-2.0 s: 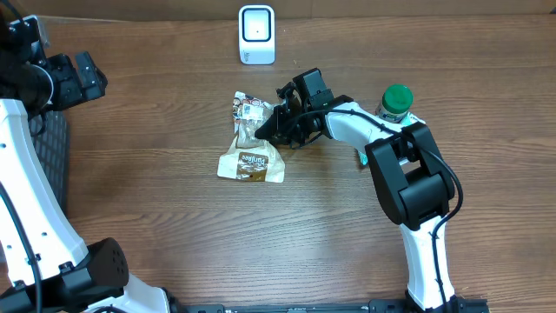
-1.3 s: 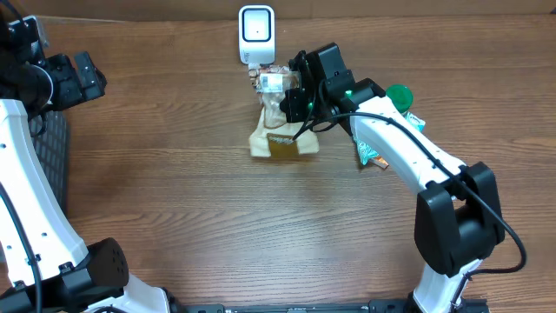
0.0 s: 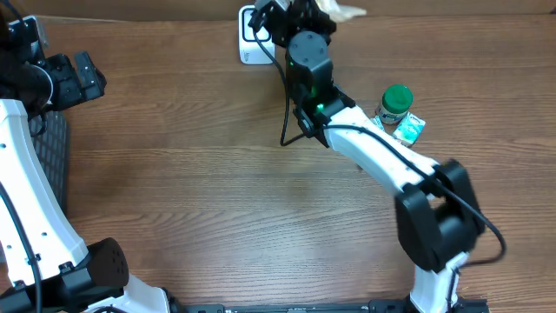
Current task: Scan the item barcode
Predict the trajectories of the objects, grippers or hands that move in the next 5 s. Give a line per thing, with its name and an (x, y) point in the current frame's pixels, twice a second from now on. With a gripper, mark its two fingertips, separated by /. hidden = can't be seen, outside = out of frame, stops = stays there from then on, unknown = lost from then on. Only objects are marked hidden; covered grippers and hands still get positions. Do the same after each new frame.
beige and brown snack pouch: (313, 4) (275, 29) (288, 8) (289, 8) hidden (327, 48) (372, 125) (368, 155) (342, 158) stops
robot's right gripper: outside (272, 26)/(272, 26) (283, 1)/(283, 1) (286, 5)/(286, 5) outside (343, 56)/(344, 56) (387, 129)/(387, 129) (384, 129)/(407, 139) (399, 121)/(442, 132) (402, 136)/(447, 147) (399, 122)/(446, 127)

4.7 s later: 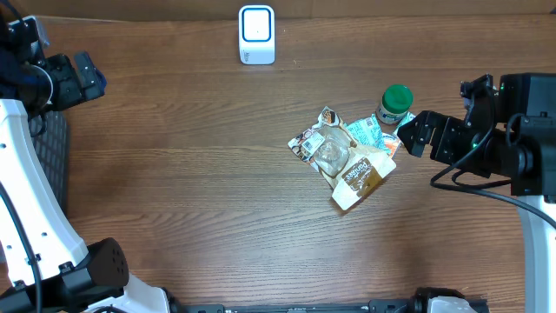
robot's left gripper: (46, 104)/(99, 83) (46, 104)/(99, 83) (46, 104)/(99, 83) (46, 104)/(99, 83) (46, 104)/(99, 83) (46, 104)/(99, 83) (46, 104)/(99, 83) (55, 103)/(107, 84) (68, 117)/(124, 105) (107, 166)/(157, 160) (125, 178)/(170, 173)
robot's right gripper: (401, 135)/(445, 146) (403, 116)/(454, 115) (407, 157)/(457, 147) (395, 172)/(442, 161) (386, 178)/(428, 169) stops

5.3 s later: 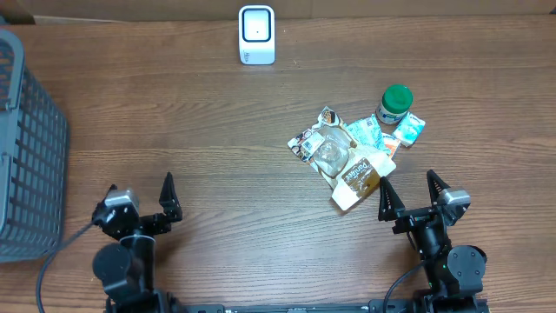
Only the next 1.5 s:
robot's left gripper: (118, 187)/(164, 178) (109, 194)/(156, 182) (126, 187)/(174, 181) (127, 187)/(174, 181)

